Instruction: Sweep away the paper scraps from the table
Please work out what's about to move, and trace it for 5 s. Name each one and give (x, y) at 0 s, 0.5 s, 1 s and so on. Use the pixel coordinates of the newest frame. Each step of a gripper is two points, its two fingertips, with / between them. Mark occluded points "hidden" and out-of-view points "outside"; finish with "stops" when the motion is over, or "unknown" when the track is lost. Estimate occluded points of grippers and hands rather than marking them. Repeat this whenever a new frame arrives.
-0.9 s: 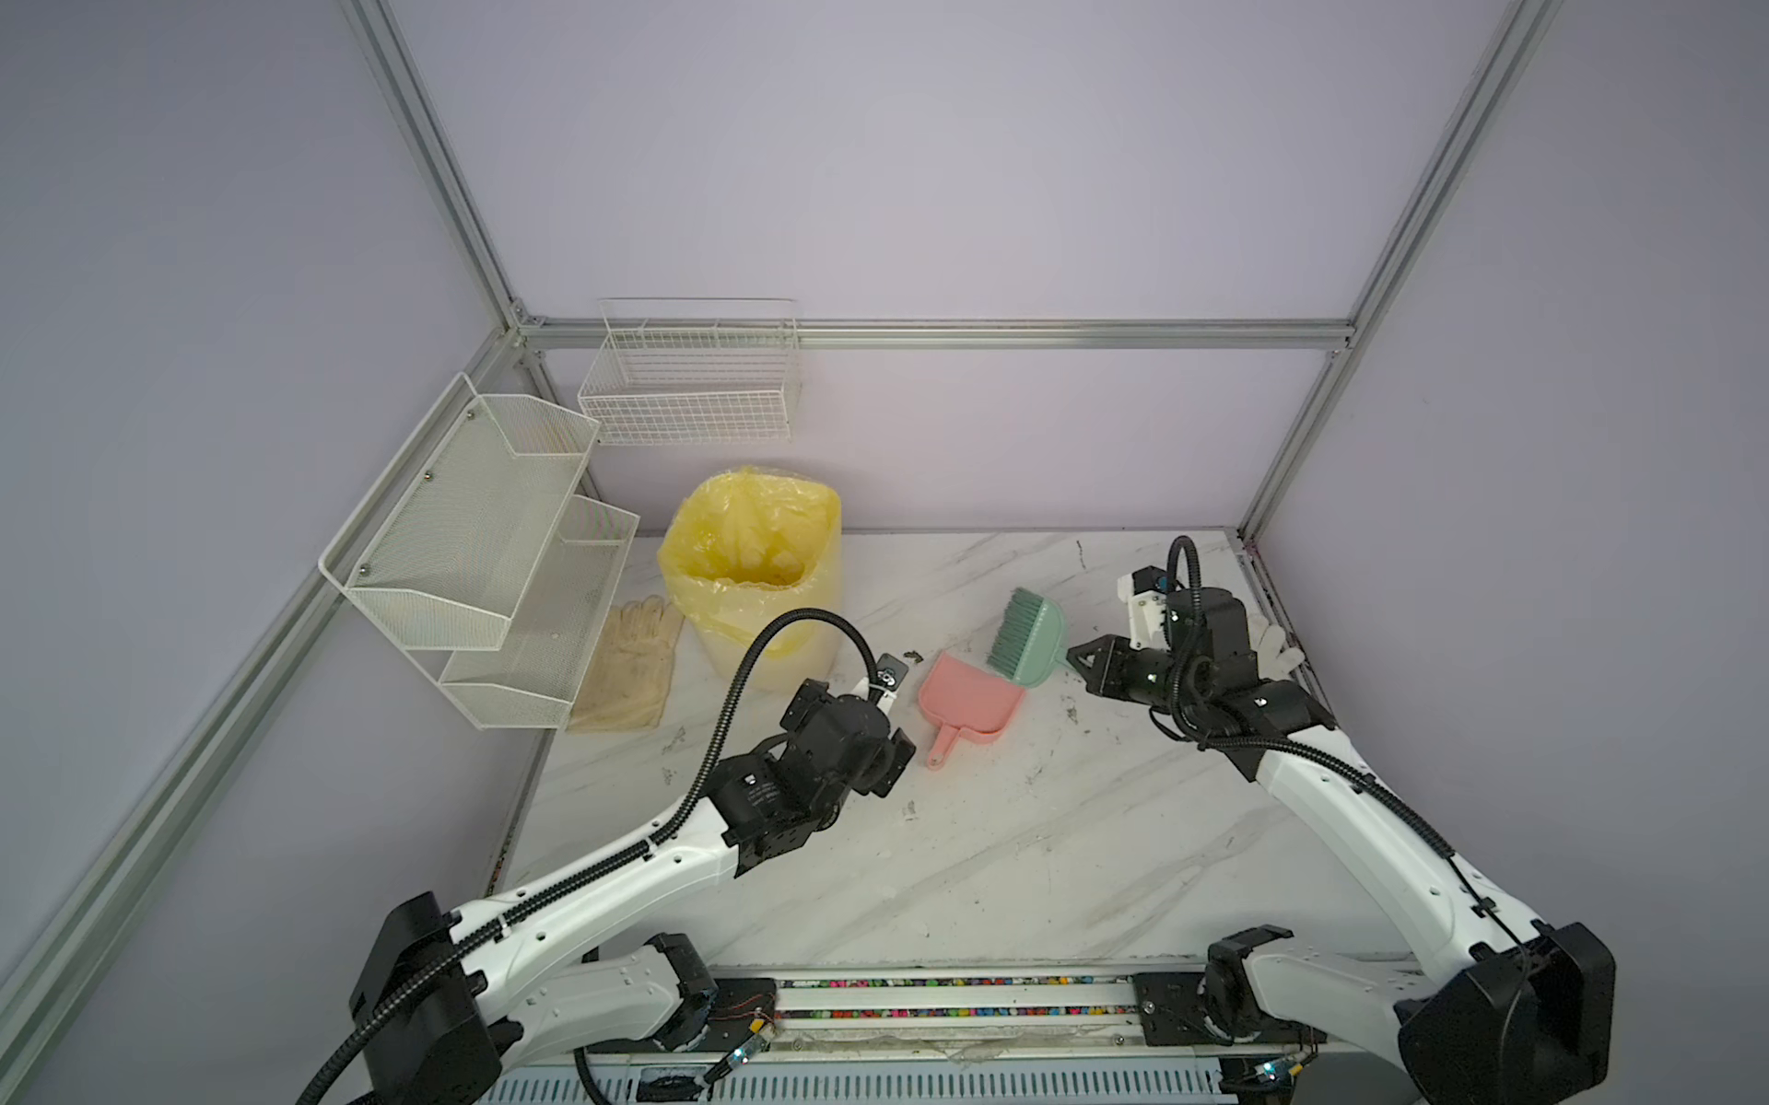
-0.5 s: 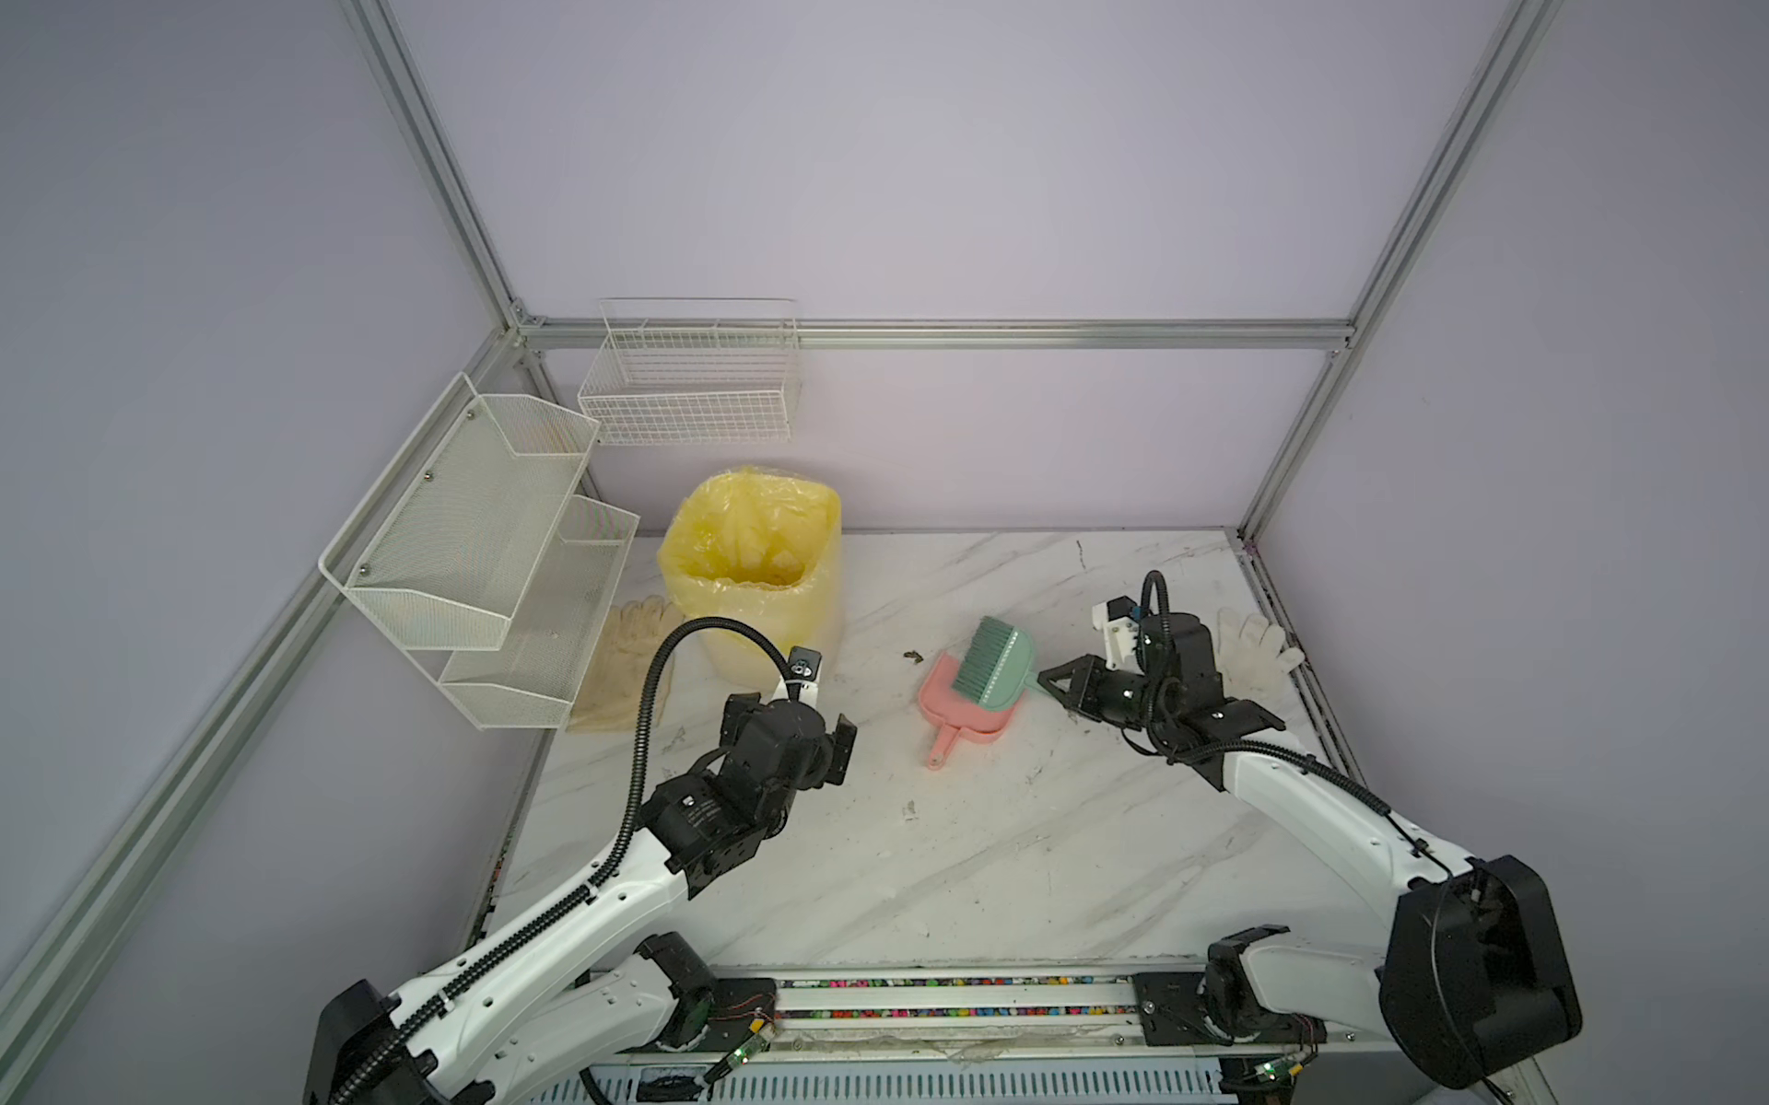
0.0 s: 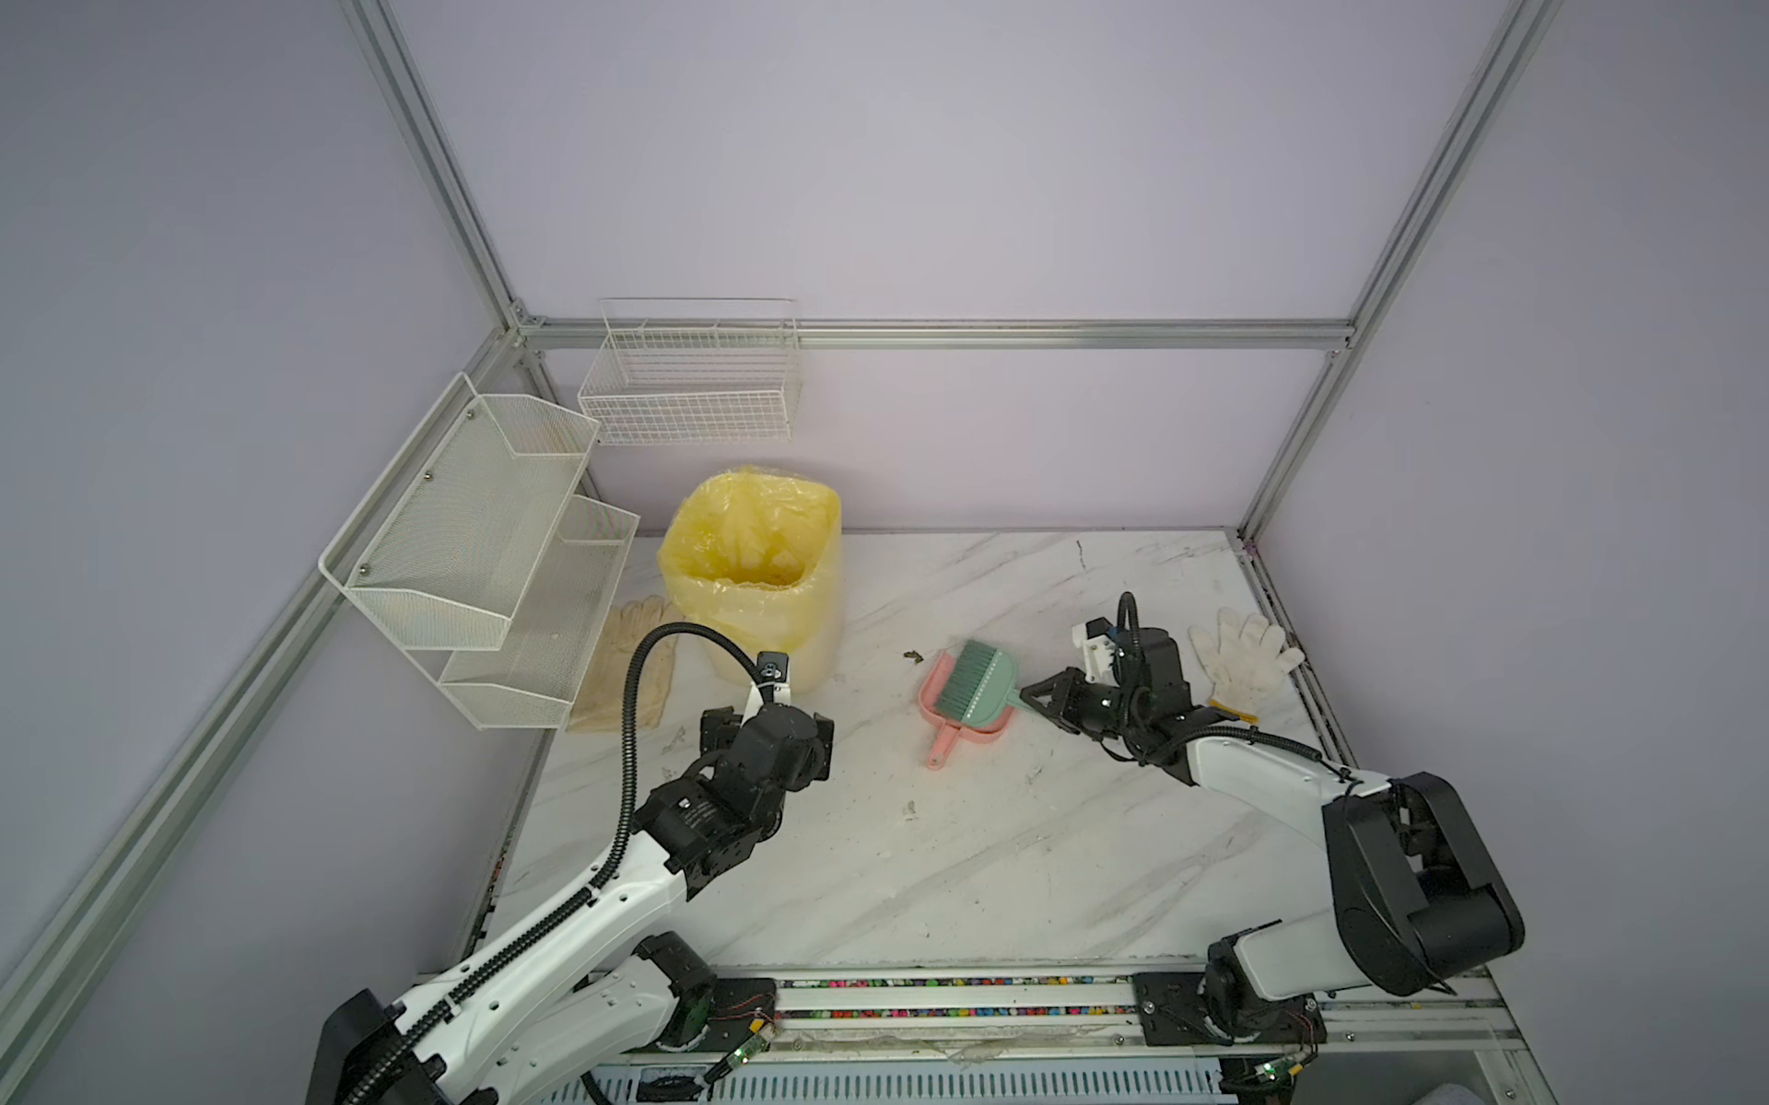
robot's left gripper: (736, 710)/(814, 717) (725, 717)/(804, 720) (710, 721)/(790, 719) (678, 704)/(760, 694) (658, 687)/(734, 673) (639, 688)/(712, 671) (659, 686)/(729, 673) stops
robot's right gripper: (1023, 694)/(1026, 696) (1019, 701)/(1042, 714) (1025, 686)/(1065, 706) (1055, 643)/(1108, 663) (1123, 595)/(1188, 618) (1202, 590)/(1276, 622) (1204, 639)/(1272, 676) (1199, 651)/(1263, 689) (1188, 643)/(1252, 678) (1157, 632)/(1223, 655) (1144, 625)/(1210, 643)

